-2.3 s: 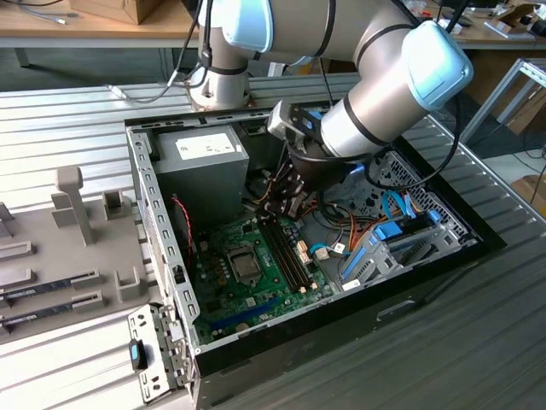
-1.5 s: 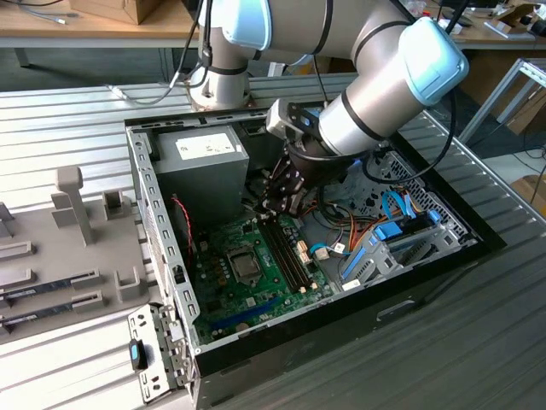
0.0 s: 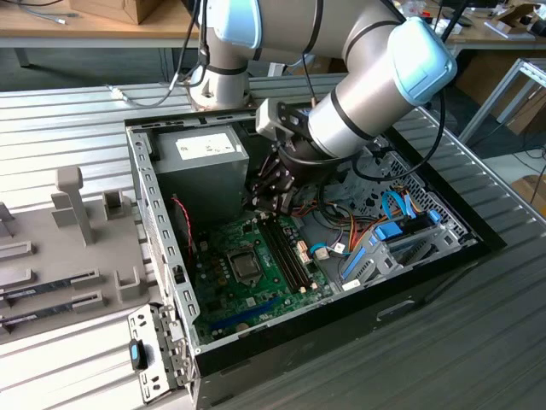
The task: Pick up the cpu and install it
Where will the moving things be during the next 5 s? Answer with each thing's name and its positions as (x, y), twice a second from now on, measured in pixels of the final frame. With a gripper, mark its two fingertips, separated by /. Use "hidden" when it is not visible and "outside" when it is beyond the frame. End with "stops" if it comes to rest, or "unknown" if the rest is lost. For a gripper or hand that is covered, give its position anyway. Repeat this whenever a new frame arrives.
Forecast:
gripper: (247, 205)/(247, 205) (247, 207)/(247, 207) (248, 207)/(248, 208) (259, 208)/(259, 208) (266, 207)/(266, 207) (277, 206)/(277, 206) (280, 205)/(280, 205) (283, 213)/(283, 213) (282, 213)/(282, 214) (281, 212)/(281, 212) (278, 209)/(278, 210)

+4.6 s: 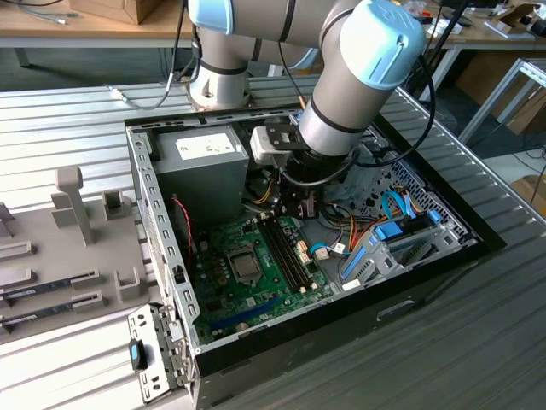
gripper: (280, 212)/(280, 212) (277, 209)/(277, 209) (263, 207)/(263, 208) (256, 209)/(256, 209) (252, 210)/(252, 210) (254, 217)/(254, 218) (256, 222)/(256, 222) (258, 226)/(258, 227) (260, 230)/(260, 230) (263, 235)/(263, 235) (263, 236)/(264, 236)

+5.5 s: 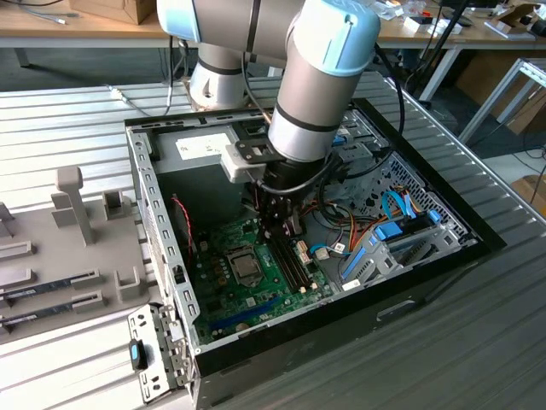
gripper: (265, 241)/(265, 241) (267, 246)/(268, 246) (270, 250)/(270, 251) (271, 254)/(271, 254) (272, 256)/(272, 257) (271, 259)/(272, 259) (271, 260)/(271, 260) (271, 263)/(272, 263) (272, 265)/(272, 266) (270, 268)/(270, 268) (268, 269)/(268, 270)

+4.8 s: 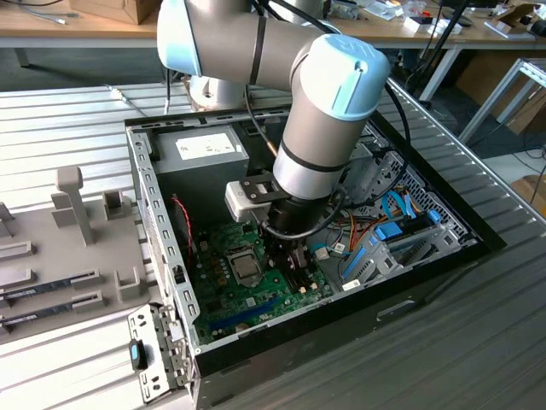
gripper: (269, 269)/(269, 269) (268, 270)/(268, 271) (268, 273)/(268, 273) (270, 273)/(270, 274) (273, 273)/(273, 273) (276, 273)/(277, 273) (279, 274)/(279, 274) (280, 274)/(280, 274) (279, 271)/(280, 271) (272, 266)/(272, 266) (260, 269)/(260, 269)

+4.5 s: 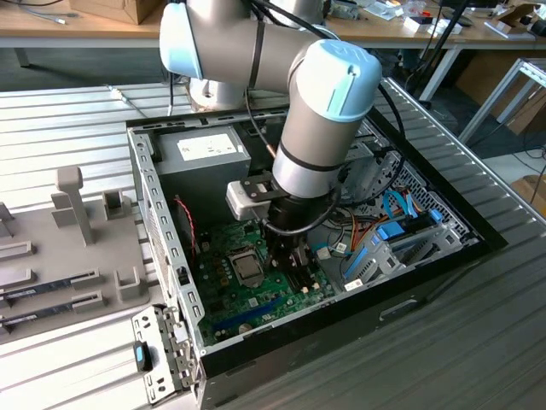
gripper: (272, 266)/(272, 266) (260, 269)/(260, 269) (260, 270)/(260, 271) (262, 264)/(263, 264) (258, 254)/(258, 254) (253, 240)/(253, 241) (253, 237)/(253, 237) (253, 235)/(253, 235) (259, 227)/(259, 227) (262, 222)/(262, 222) (263, 224)/(263, 225)

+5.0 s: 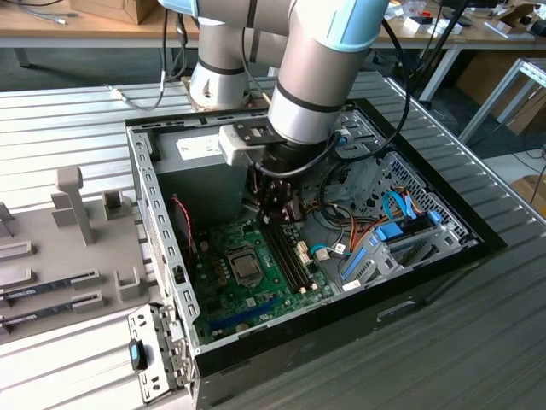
gripper: (263, 224)/(263, 225) (266, 230)/(266, 230) (265, 232)/(265, 233) (266, 234)/(266, 234) (267, 238)/(267, 239) (269, 244)/(269, 244) (264, 250)/(264, 250) (265, 259)/(265, 260) (265, 263)/(265, 263) (265, 266)/(265, 267) (265, 270)/(265, 270)

